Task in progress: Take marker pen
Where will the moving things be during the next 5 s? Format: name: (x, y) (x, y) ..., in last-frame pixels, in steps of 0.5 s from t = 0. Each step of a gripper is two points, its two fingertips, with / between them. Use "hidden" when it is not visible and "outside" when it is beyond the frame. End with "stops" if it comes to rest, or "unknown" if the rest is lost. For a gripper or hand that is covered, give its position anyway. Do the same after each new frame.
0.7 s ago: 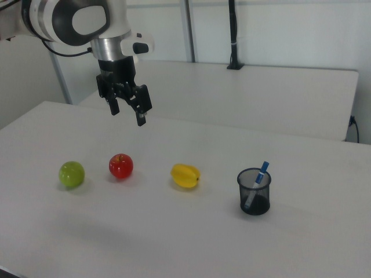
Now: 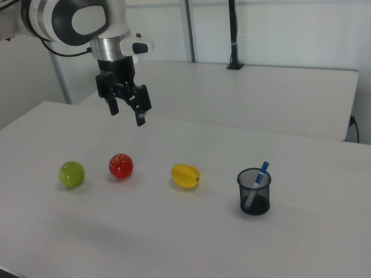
gripper: (138, 125)/(114, 115) (138, 125)/(113, 116) (139, 128)/(114, 119) (141, 134)/(116, 126) (142, 136)/(118, 127) (162, 127)/(138, 118) (197, 121)/(173, 112) (229, 136)/(206, 125) (256, 159)/(236, 148) (269, 167)/(254, 158) (269, 163)/(262, 159)

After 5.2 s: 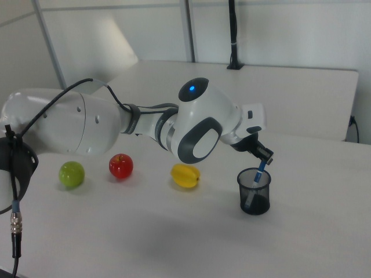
blue and white marker pen: (256, 184) (260, 168) (262, 153) (238, 137) (205, 140) (165, 160) (148, 176) (150, 186) (151, 197) (152, 200) (152, 200)
gripper: (268, 162)/(264, 159) (270, 159)/(266, 157) (274, 127)/(270, 125) (257, 109)/(253, 107) (210, 116)/(206, 114) (163, 137)/(159, 136) (160, 158)/(156, 157) (158, 171)/(154, 170) (158, 177)/(151, 175) (164, 173)/(147, 170) (165, 153)/(143, 149)

